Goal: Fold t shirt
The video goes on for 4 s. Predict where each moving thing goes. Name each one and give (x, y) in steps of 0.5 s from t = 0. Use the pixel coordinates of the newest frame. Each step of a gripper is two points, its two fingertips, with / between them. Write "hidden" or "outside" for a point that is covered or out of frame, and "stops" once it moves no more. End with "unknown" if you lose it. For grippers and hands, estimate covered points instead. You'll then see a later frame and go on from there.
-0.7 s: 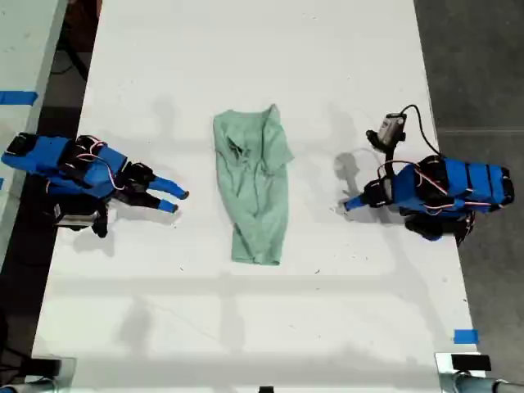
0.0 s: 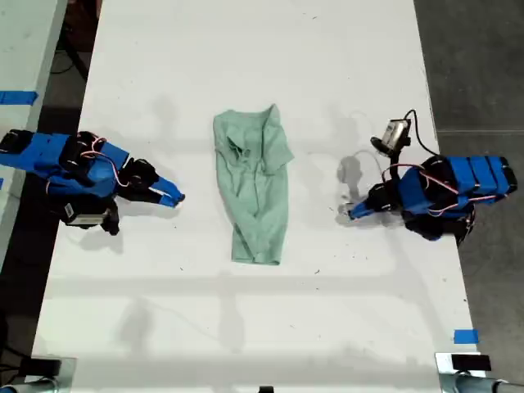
green t-shirt: (253, 180) (253, 180) (253, 180) (253, 180) (253, 180) (251, 182) (251, 174) (250, 157) (245, 150)
robot's left gripper: (177, 205)/(179, 203) (215, 230)/(236, 229) (230, 239)/(252, 241) (238, 232)/(259, 234) (238, 236)/(259, 238) (242, 242)/(244, 242) (248, 229)/(249, 230) (242, 145)/(242, 145) (219, 152)/(235, 150)
robot's right gripper: (361, 214)/(357, 214) (319, 224)/(293, 230) (285, 255)/(265, 261) (287, 256)/(267, 261) (279, 250)/(264, 254) (270, 252)/(267, 252) (265, 225)/(263, 226) (256, 145)/(254, 146) (274, 140)/(251, 145)

